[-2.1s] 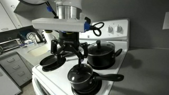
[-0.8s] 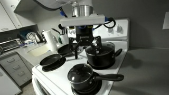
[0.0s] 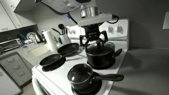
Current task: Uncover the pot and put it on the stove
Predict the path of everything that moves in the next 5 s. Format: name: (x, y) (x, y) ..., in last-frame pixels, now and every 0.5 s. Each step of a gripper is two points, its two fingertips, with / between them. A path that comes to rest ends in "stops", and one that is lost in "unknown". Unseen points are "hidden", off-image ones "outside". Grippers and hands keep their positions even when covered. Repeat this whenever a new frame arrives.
gripper: (103, 50)/(89, 53) (107, 46)/(94, 49) (106, 44)/(93, 47) (105, 44)/(93, 47) (104, 43)/(93, 45) (102, 44)/(92, 44) (104, 43)/(93, 44) (103, 45)/(92, 46) (107, 44)/(95, 47) (106, 45)/(95, 46) (106, 45)/(94, 46)

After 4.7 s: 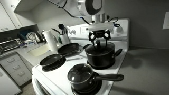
large glass lid with black handle: (100, 48) (100, 48) (100, 48) (100, 48) (100, 48) (100, 48) (100, 48) (100, 47) (99, 46) (94, 44) (86, 44)
gripper: (106, 45)/(95, 46) (105, 44)/(94, 45) (104, 44)/(93, 46) (104, 44)/(94, 46) (103, 44)/(97, 45) (102, 45)/(97, 45) (101, 45)/(97, 45) (101, 44)/(96, 45) (101, 42)/(96, 43) (97, 40)/(92, 41) (88, 40)/(84, 41)

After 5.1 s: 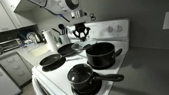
large glass lid with black handle: (84, 44) (74, 45) (66, 49) (63, 56) (63, 62) (65, 66) (64, 67) (64, 69) (63, 70) stops
gripper: (86, 40)/(82, 41) (77, 41)/(73, 42) (67, 45)/(63, 46) (64, 52)/(60, 52) (64, 59)/(61, 58) (66, 62)/(63, 61) (67, 64)/(63, 63) (65, 65)/(62, 64) (63, 67)/(60, 66) (62, 67)/(60, 66) (62, 68)/(58, 66)

